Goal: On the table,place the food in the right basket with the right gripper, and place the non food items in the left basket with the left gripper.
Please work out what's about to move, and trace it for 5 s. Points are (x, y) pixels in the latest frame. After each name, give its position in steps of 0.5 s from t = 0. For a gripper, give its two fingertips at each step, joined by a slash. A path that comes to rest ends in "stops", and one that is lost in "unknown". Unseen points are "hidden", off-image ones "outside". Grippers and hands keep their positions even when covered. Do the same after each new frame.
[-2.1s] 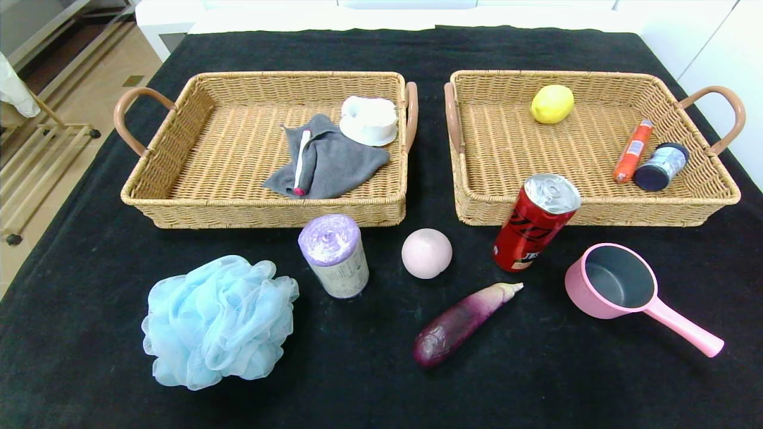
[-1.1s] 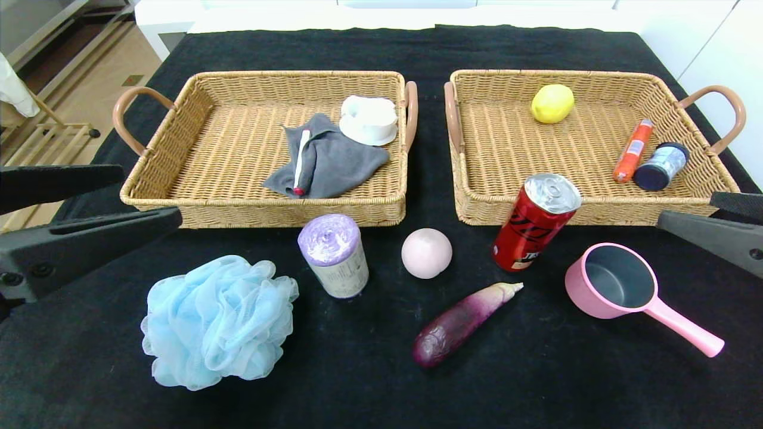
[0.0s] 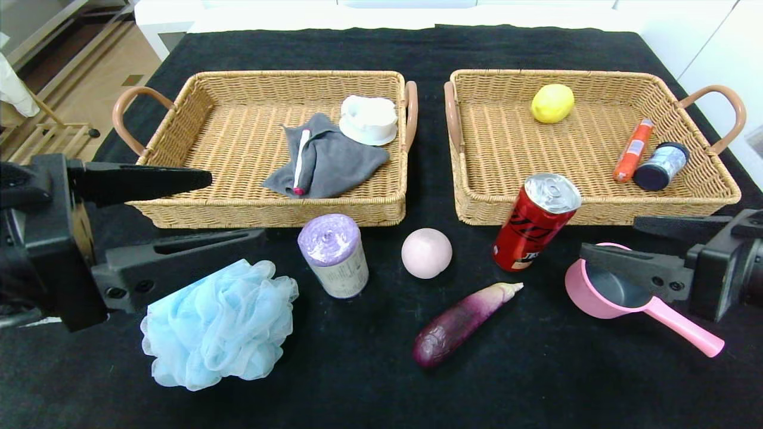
red soda can: (535, 223) (535, 223) (535, 223) (535, 223) (535, 222) (535, 222) (535, 222) (553, 211) (592, 170) (639, 117) (653, 90)
right gripper: (581, 250)/(633, 223) (536, 245)/(595, 216) (507, 226)/(570, 204) (490, 215)/(555, 196) (492, 213)/(553, 196) (495, 212)/(552, 196) (498, 211)/(551, 197) (513, 200)/(569, 186) (550, 157)/(606, 147) (599, 99)/(652, 95) (621, 72)/(670, 71)

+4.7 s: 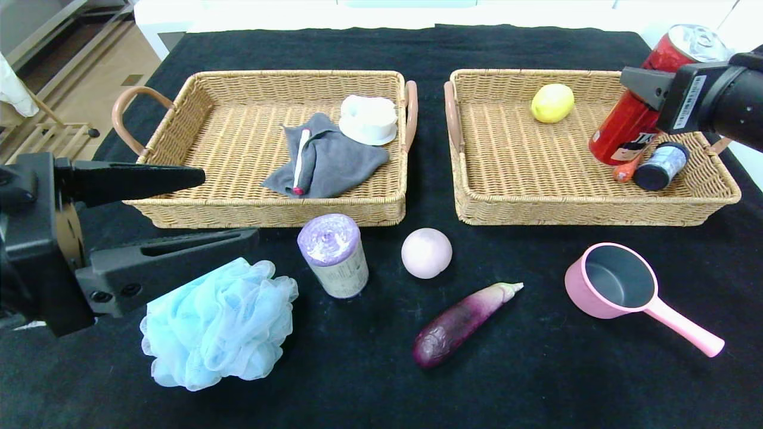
red soda can: (657, 94) (649, 87) (639, 93) (631, 100) (624, 107) stops
right gripper: (621, 75)/(672, 73) (621, 70)/(667, 69) (615, 76)/(657, 75) (610, 79)/(652, 78) (606, 81)/(646, 81) (604, 81)/(648, 80) (601, 84)/(649, 81) (591, 105)/(646, 96) (582, 125)/(642, 111) (561, 149)/(624, 130) (481, 197)/(546, 172)

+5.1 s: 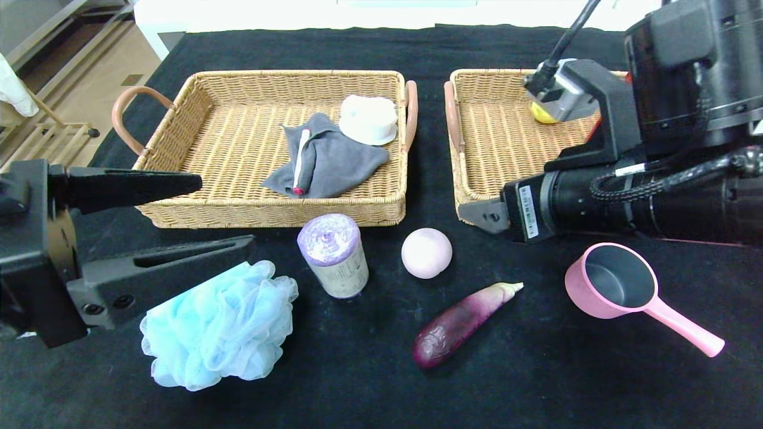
pale pink peach: (427, 253) (427, 253) (427, 253) (427, 253) (426, 252) (424, 247) (423, 238) (423, 230) (436, 208) (475, 169) (538, 131)
left gripper: (254, 243)/(203, 182) (255, 244)/(204, 183) (256, 245)/(205, 184) (257, 245)/(206, 184) (258, 245)/(206, 185) (258, 246)/(206, 186) (259, 247)/(208, 187) (261, 249)/(209, 188) (261, 249)/(210, 188) (262, 250)/(212, 190) (266, 254)/(216, 193)
right gripper: (459, 211)/(525, 184) (419, 246)/(465, 220) (404, 254)/(451, 226) (392, 260)/(440, 229) (387, 263)/(433, 231) (397, 258)/(431, 236) (397, 254)/(430, 233) (401, 244)/(435, 224) (415, 218)/(451, 199) (454, 177)/(492, 160) (514, 140)/(554, 125)

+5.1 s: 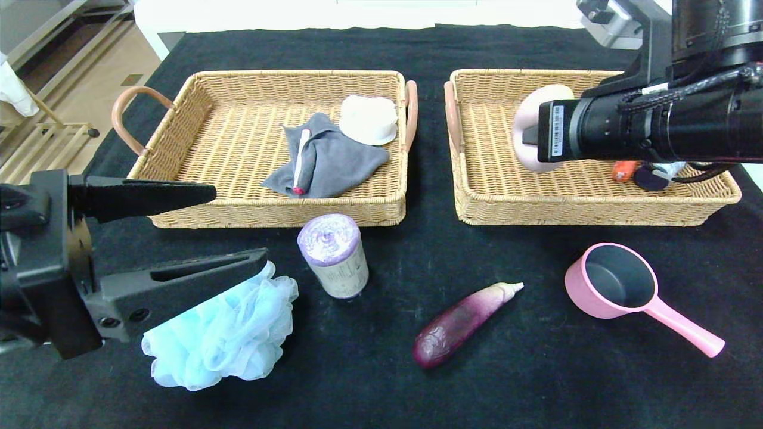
pale pink peach: (547, 127) (592, 123) (601, 130) (595, 134) (581, 153) (579, 161) stops
right gripper: (523, 136)/(564, 122) (568, 129)/(606, 116) (579, 136)/(615, 122) (569, 136)/(612, 118) (558, 135)/(611, 113) (552, 134)/(608, 112) (546, 144)/(599, 118) (538, 163)/(587, 130) (523, 203)/(561, 154) (496, 258)/(526, 200) (482, 303)/(504, 236)

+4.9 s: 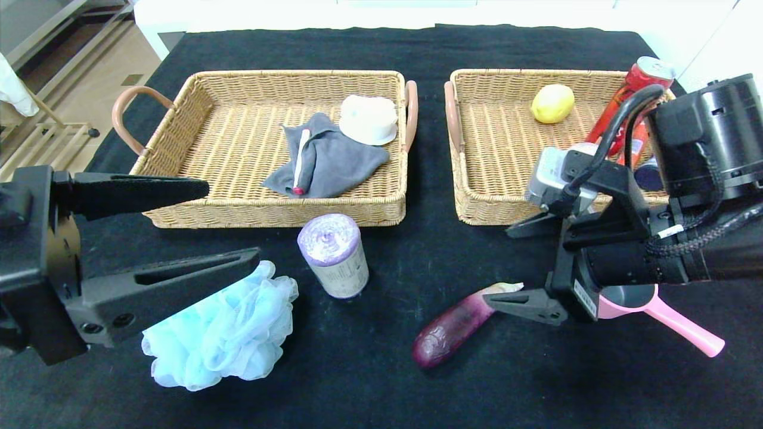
purple eggplant: (461, 324) (461, 324) (461, 324) (461, 324) (461, 324) (459, 328) (456, 329) (453, 330) (450, 331) (459, 320) (463, 296)
right gripper: (483, 298)/(505, 232) (478, 337)/(491, 257) (466, 355)/(473, 276) (451, 359)/(458, 280) (443, 368)/(449, 289) (440, 375)/(447, 296) (439, 371)/(446, 301) (440, 362)/(447, 306) (441, 354)/(448, 311) (449, 339)/(459, 300) (451, 314)/(470, 278)

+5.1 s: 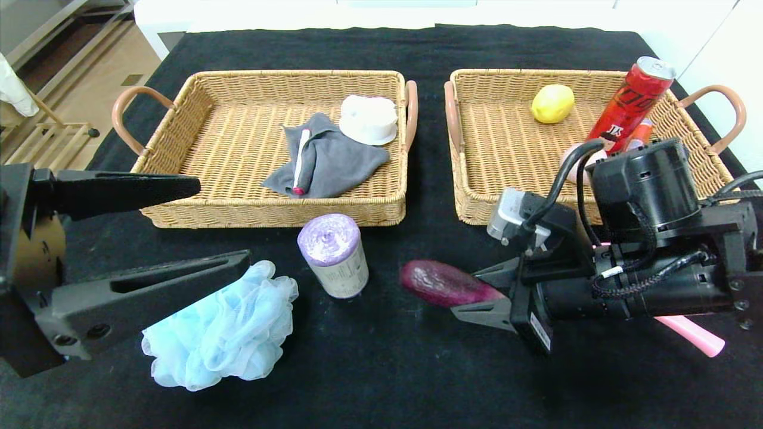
purple eggplant: (464, 292) (476, 238) (504, 185) (532, 133) (544, 120) (524, 141) (508, 158) (513, 157) (535, 151) stops
right gripper: (451, 310)/(471, 275) (457, 245)/(489, 224) (484, 189)/(519, 173) (512, 135)/(550, 124) (529, 116)/(566, 105) (523, 118)/(568, 103) (518, 120)/(570, 100) (516, 123)/(570, 102) (533, 130)/(588, 110) (581, 157)/(640, 135) (618, 193)/(677, 168)

